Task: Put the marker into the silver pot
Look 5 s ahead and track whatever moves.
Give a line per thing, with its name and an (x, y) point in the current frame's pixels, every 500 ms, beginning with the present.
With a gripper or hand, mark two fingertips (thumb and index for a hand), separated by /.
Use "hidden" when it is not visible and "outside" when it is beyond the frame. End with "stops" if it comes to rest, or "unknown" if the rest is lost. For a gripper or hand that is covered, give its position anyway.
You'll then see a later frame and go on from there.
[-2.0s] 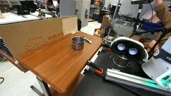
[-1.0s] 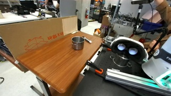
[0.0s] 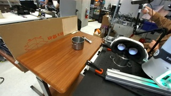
human hand on the left: (144, 7)/(142, 10) (143, 14)/(141, 17) (143, 19)/(140, 22) (142, 23)/(140, 26) (142, 26)/(139, 29) (142, 28)/(140, 31) (143, 30)/(140, 33) (143, 31)/(141, 34) stops
gripper: (101, 1)/outside (98, 9)/(88, 10) (96, 16)/(88, 18) (93, 22)/(86, 23) (90, 28)/(83, 30) (88, 32)/(81, 34) (87, 35)/(81, 37) (88, 36)/(81, 38) (89, 37)/(83, 39) (88, 37)/(82, 39) (86, 39)/(83, 40)

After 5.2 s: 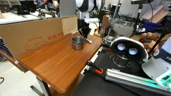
black and white marker: (87, 40) (86, 39) (86, 36) (84, 33) (82, 33) (80, 35) (79, 36) (79, 36) (78, 37) (78, 38) (77, 39)
human hand on the left: (143, 32)/(141, 34) (144, 28)/(141, 31) (145, 24)/(143, 27) (145, 21)/(143, 24) (146, 21)/(143, 24) (147, 22)/(144, 25) (147, 23)/(144, 26) (146, 24)/(143, 27) (145, 23)/(143, 26) (146, 20)/(143, 23) (146, 17)/(143, 21)
gripper: (86, 39)/(84, 39) (84, 38)/(83, 39) (84, 35)/(82, 36) (83, 31)/(81, 31) (77, 28)/(75, 29) (74, 31)/(72, 31) (77, 33)/(75, 34) (77, 33)/(75, 34) (77, 34)/(74, 35) (80, 32)/(73, 34) (79, 33)/(71, 35)

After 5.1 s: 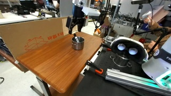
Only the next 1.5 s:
human hand on the left: (146, 17)/(143, 20) (146, 14)/(143, 18) (145, 24)/(142, 27) (143, 39)/(141, 41)
gripper: (79, 32)/(70, 34) (79, 25)/(70, 25) stops

